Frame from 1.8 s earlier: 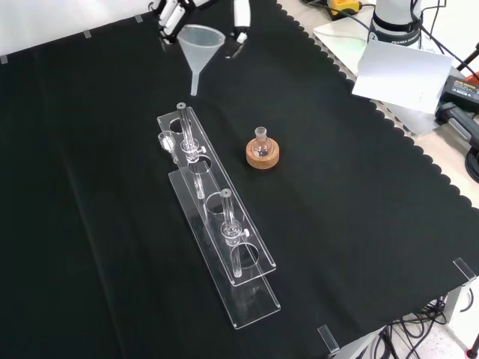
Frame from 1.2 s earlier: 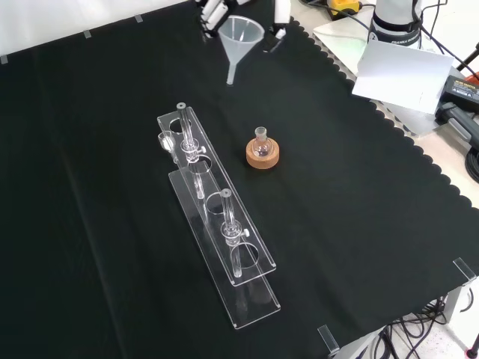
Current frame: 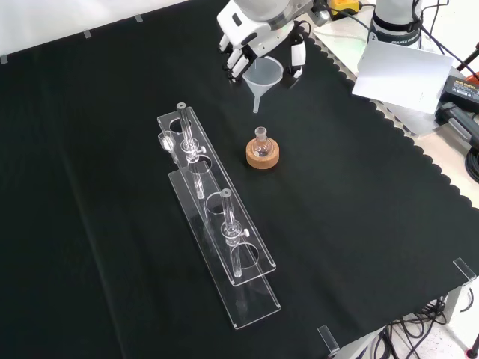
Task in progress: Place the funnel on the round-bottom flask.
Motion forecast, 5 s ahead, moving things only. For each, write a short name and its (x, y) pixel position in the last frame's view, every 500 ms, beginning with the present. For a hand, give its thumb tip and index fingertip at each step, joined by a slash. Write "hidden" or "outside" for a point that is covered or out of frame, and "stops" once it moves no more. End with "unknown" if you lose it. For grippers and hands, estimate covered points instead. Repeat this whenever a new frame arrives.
translucent plastic funnel: (262, 79) (263, 85) (264, 91) (265, 96) (267, 100) (266, 102) (265, 102) (266, 102) (264, 101) (265, 106) (265, 111)
white robot hand: (288, 86)/(235, 82) (288, 92)/(236, 90) (287, 98)/(238, 98) (288, 103)/(239, 103) (289, 108)/(241, 107) (289, 110)/(241, 109) (287, 109)/(241, 109) (287, 110)/(241, 110) (285, 108)/(239, 108) (285, 113)/(239, 114) (285, 117)/(239, 120)

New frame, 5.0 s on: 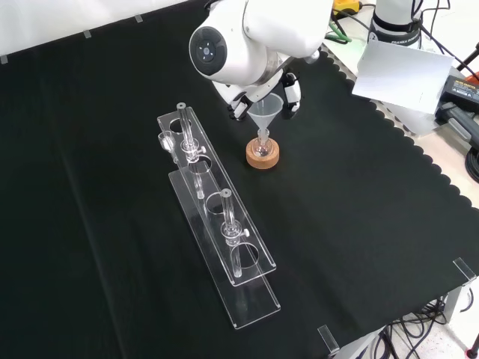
white robot hand: (285, 117)/(239, 120) (283, 115)/(236, 120) (283, 116)/(236, 122) (284, 119)/(237, 125) (284, 119)/(236, 125) (284, 119)/(235, 125) (283, 118)/(234, 125) (283, 119)/(234, 126) (285, 122)/(235, 130) (286, 124)/(234, 132) (291, 125)/(229, 132)

